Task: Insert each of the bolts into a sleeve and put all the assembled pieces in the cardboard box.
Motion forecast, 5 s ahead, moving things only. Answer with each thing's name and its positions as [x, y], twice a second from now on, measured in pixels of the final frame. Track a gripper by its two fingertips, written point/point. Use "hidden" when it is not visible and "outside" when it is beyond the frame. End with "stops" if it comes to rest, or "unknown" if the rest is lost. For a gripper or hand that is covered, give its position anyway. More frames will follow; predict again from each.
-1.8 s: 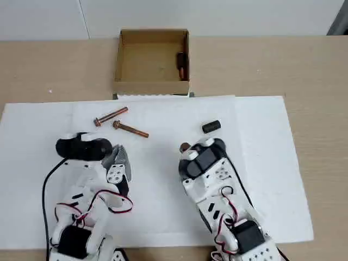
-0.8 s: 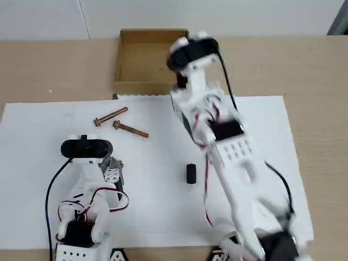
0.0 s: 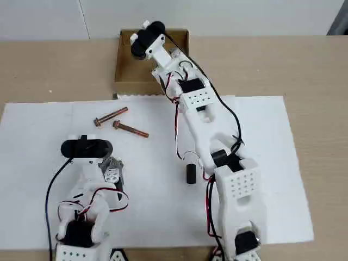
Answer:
left gripper: [108, 157]/[113, 157] [108, 157]/[113, 157] [108, 157]/[113, 157] [108, 157]/[113, 157] [108, 157]/[113, 157] [108, 157]/[113, 157] [108, 157]/[113, 157] [108, 157]/[113, 157] [108, 157]/[113, 157] [108, 157]/[113, 157] [103, 144]/[108, 144]
right gripper: [164, 73]/[174, 67] [163, 74]/[177, 66] [176, 83]/[190, 77] [191, 104]/[206, 100] [192, 137]/[208, 134] [191, 162]/[206, 160] [188, 172]/[203, 170] [184, 175]/[199, 173] [186, 175]/[196, 173] [191, 163]/[202, 161] [209, 156]/[222, 155]

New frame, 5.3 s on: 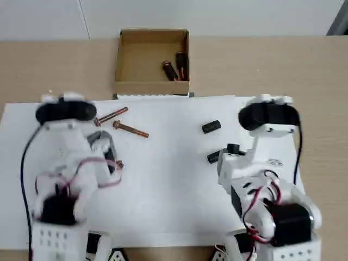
copper bolt: [130, 129] [130, 129] [130, 130] [130, 130] [129, 132] [127, 132] [135, 112] [125, 81] [118, 66] [119, 81] [126, 107]
black sleeve: [233, 152] [239, 166] [240, 167] [240, 169] [240, 170] [240, 170] [238, 166] [227, 146] [220, 134] [215, 137] [201, 147]
left gripper: [98, 131]/[104, 131] [102, 121]/[116, 110] [106, 124]/[119, 114] [110, 128]/[122, 117] [113, 130]/[124, 120] [117, 126]/[124, 121] [126, 105]/[134, 101] [117, 75]/[128, 71] [110, 60]/[123, 57] [110, 74]/[122, 71] [115, 99]/[127, 95]
right gripper: [226, 153]/[239, 153] [232, 165]/[246, 169] [232, 166]/[247, 170] [232, 167]/[247, 170] [233, 169]/[247, 171] [233, 169]/[247, 171] [230, 165]/[245, 167] [219, 146]/[234, 145] [213, 134]/[228, 131] [208, 138]/[222, 134] [195, 149]/[208, 144]

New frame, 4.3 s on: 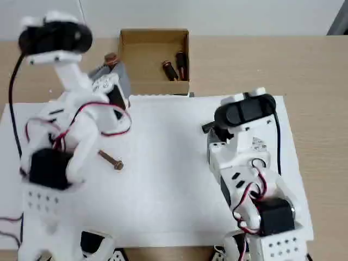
copper bolt: [116, 71] [123, 96] [131, 122] [139, 139] [149, 141] [149, 141] [153, 144] [155, 144] [161, 150] [164, 157] hidden
black sleeve: [221, 133] [207, 143] [193, 153] [180, 159] [170, 159] [170, 159] [170, 160] [170, 159] [169, 158] [167, 158] hidden
left gripper: [108, 65]/[121, 61] [113, 89]/[125, 85] [118, 113]/[129, 109] [125, 128]/[135, 124] [134, 130]/[145, 125] [134, 130]/[145, 125] [138, 132]/[151, 128] [140, 131]/[152, 128] [146, 139]/[159, 136] [146, 146]/[159, 143] [131, 143]/[143, 142]
right gripper: [213, 133]/[228, 130] [200, 145]/[214, 140] [187, 156]/[199, 149] [175, 163]/[186, 155] [164, 163]/[175, 153] [164, 163]/[175, 153] [165, 164]/[176, 154] [164, 163]/[175, 153] [164, 161]/[175, 152] [164, 160]/[175, 150] [177, 153]/[188, 145]

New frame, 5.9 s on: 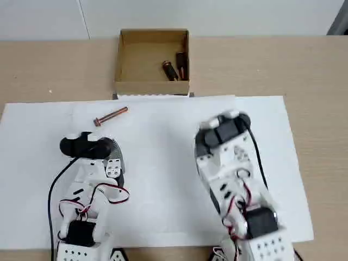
left gripper: [104, 138]/[113, 139] [107, 139]/[114, 140] [109, 140]/[115, 141] stops
right gripper: [198, 140]/[211, 135] [184, 117]/[195, 112] [169, 93]/[180, 88] [157, 75]/[168, 69] [158, 76]/[172, 68] [167, 79]/[181, 72] [185, 110]/[200, 106] [202, 145]/[217, 147] [206, 155]/[221, 160] [208, 153]/[223, 160] [212, 150]/[226, 158]

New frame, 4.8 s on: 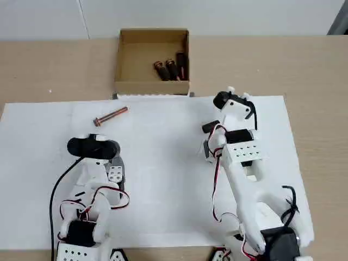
black sleeve: hidden hidden [221, 152] hidden hidden hidden hidden [229, 169] [225, 166] [222, 163] [221, 163]
left gripper: [110, 141]/[116, 142] [110, 141]/[116, 142] [110, 141]/[116, 142] [106, 141]/[111, 141] [98, 140]/[104, 140] [91, 139]/[98, 140] [88, 144]/[100, 144] [87, 147]/[100, 148] [91, 146]/[99, 154] [94, 146]/[97, 161] [101, 149]/[102, 162]
right gripper: [212, 151]/[226, 159] [213, 149]/[225, 157] [215, 148]/[225, 154] [217, 148]/[227, 155] [218, 151]/[230, 157] [220, 155]/[233, 160] [221, 164]/[234, 167] [222, 170]/[235, 173] [219, 168]/[232, 170] [215, 165]/[228, 167] [215, 165]/[228, 166]

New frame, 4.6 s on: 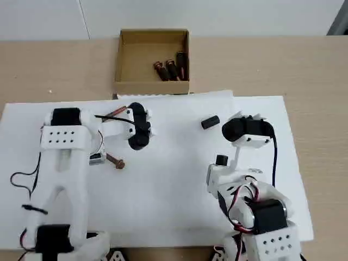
copper bolt: [109, 157] [110, 158] [111, 158] [112, 157] hidden hidden hidden hidden hidden [132, 140] [135, 139]
black sleeve: [221, 163] [221, 163] [221, 163] [222, 161] [223, 158] [221, 153] [217, 148] [206, 146] [185, 151] [165, 156] [157, 157]
left gripper: [95, 146]/[97, 162] [103, 150]/[104, 162] [111, 154]/[110, 162] [115, 154]/[113, 161] [121, 141]/[121, 148] [123, 132]/[127, 136] [121, 130]/[129, 130] [119, 129]/[129, 126] stops
right gripper: [215, 165]/[228, 166] [215, 165]/[228, 166] [215, 165]/[228, 166] [215, 163]/[228, 165] [216, 161]/[230, 162] [214, 156]/[228, 156] [209, 151]/[224, 149] [199, 150]/[212, 146] [180, 155]/[191, 149] [160, 160]/[170, 152] [153, 162]/[162, 152]

